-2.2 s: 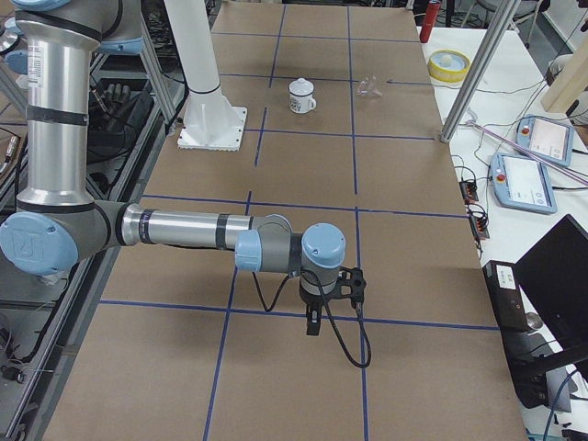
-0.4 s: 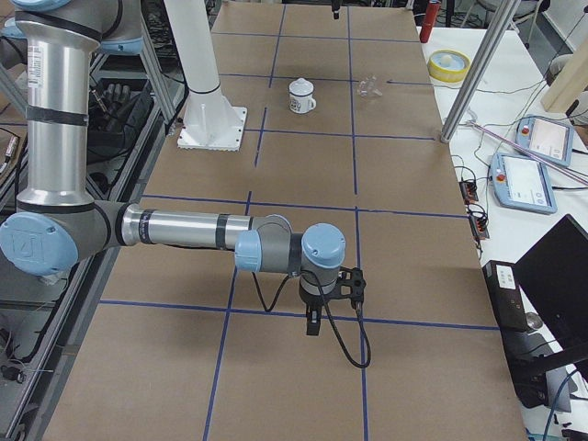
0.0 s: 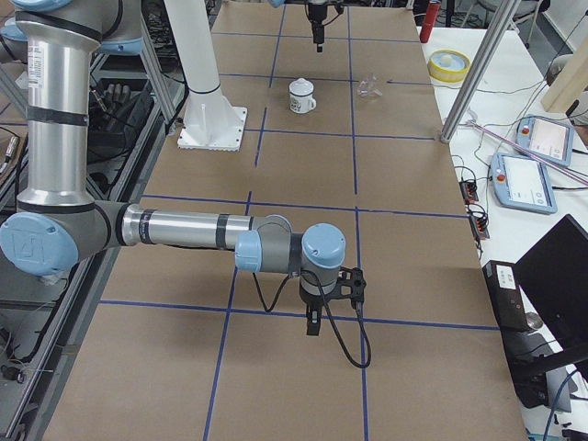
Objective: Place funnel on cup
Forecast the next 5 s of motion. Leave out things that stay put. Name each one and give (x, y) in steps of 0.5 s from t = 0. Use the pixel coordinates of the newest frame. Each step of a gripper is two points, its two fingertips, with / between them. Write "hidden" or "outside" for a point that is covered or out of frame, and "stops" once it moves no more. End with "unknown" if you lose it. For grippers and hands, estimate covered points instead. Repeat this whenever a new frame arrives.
robot's left gripper: (315, 48)/(318, 56) (311, 64)/(314, 73) (310, 69)/(312, 79) (304, 75)/(305, 86) (303, 78)/(304, 88) (303, 81)/(304, 88) (303, 81)/(304, 88) (303, 81)/(304, 88) (303, 81)/(304, 88) (303, 83)/(304, 86) (305, 72)/(306, 75)

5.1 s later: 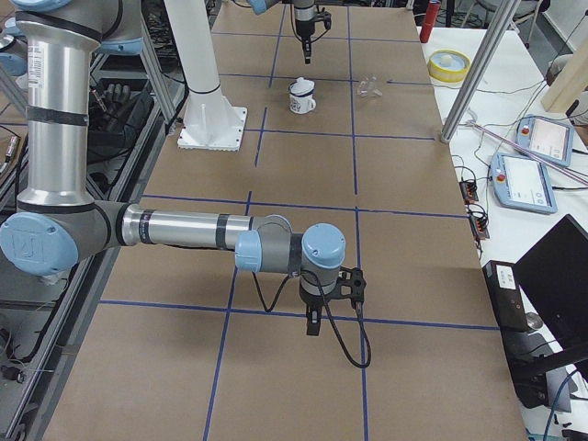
robot's left gripper: (307, 67)/(307, 69) (311, 60)/(311, 60) (311, 60)/(311, 60) (311, 60)/(311, 61) (311, 60)/(311, 60) (311, 59)/(312, 64) (313, 61)/(315, 72) (312, 69)/(313, 79) (311, 70)/(312, 81) (301, 77)/(302, 87) (296, 75)/(296, 84)

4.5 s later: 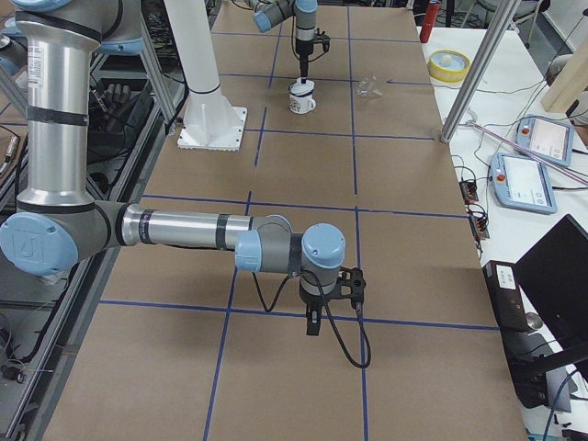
white cup lid: (302, 85) (302, 85) (302, 85) (302, 85) (302, 85) (303, 85) (305, 81) (306, 78) (311, 76) (317, 73) (322, 73)
robot's left gripper: (301, 77)/(301, 87) (295, 75)/(296, 84) (293, 75)/(297, 81) (293, 78)/(298, 83) (295, 81)/(299, 86) (296, 84)/(298, 87) (296, 84)/(298, 86) (299, 78)/(301, 80) (308, 63)/(310, 66) (314, 63)/(314, 67) (318, 71)/(318, 75)

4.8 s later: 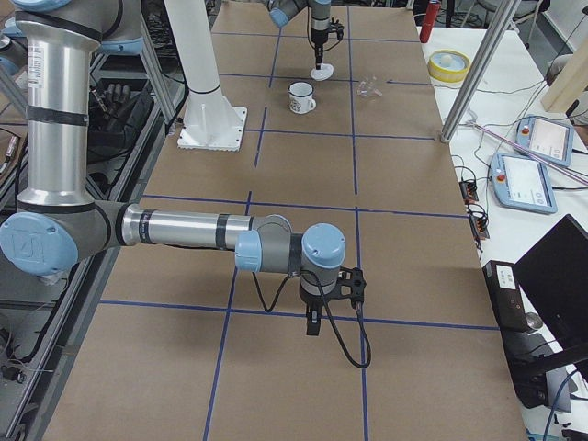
white cup lid: (322, 72) (323, 76) (325, 81) stops
clear funnel: (368, 87) (368, 87) (368, 87) (368, 87) (369, 87) (369, 87) (369, 86) (370, 82) (369, 64) (352, 56) (330, 52)
robot's left gripper: (317, 69)/(317, 73) (321, 75)/(321, 79) (322, 73)/(322, 82) (329, 63)/(330, 73) (349, 68)/(361, 71) (364, 78)/(379, 78) (370, 83)/(381, 82) (377, 83)/(378, 83) (376, 60)/(377, 60) (352, 44)/(352, 44) (315, 65)/(315, 65)

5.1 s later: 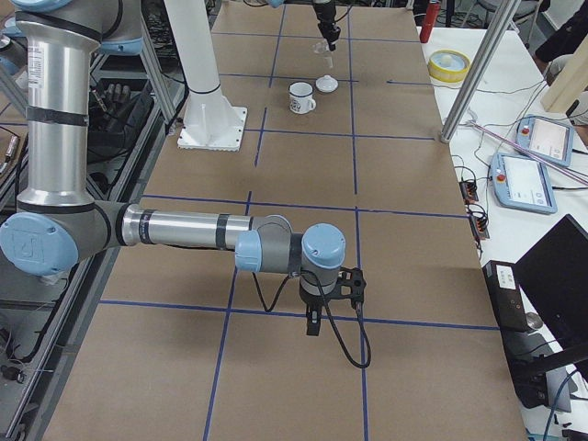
clear funnel: (324, 51) (306, 67) (298, 79) (301, 86) stops
robot's left gripper: (308, 69)/(309, 70) (302, 81)/(302, 82) (302, 86)/(303, 87) (304, 84)/(308, 94) (306, 80)/(311, 91) (331, 48)/(335, 58) (350, 4)/(348, 14) outside outside outside outside

